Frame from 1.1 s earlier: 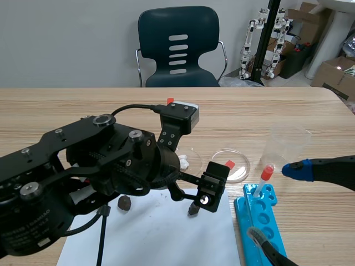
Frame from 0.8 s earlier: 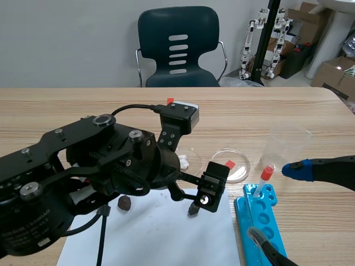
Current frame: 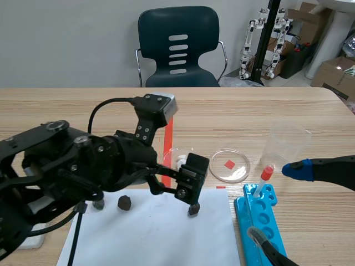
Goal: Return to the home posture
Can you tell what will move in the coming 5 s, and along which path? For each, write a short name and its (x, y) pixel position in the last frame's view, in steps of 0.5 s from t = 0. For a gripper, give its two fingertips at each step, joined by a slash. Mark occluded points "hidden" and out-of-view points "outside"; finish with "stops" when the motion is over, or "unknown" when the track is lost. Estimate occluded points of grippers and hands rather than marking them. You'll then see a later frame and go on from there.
robot's left gripper: (157, 159)/(201, 172) (85, 154)/(128, 169) (26, 171)/(78, 191) outside/(32, 209) outside/(32, 210) outside/(32, 210) outside/(35, 213) stops

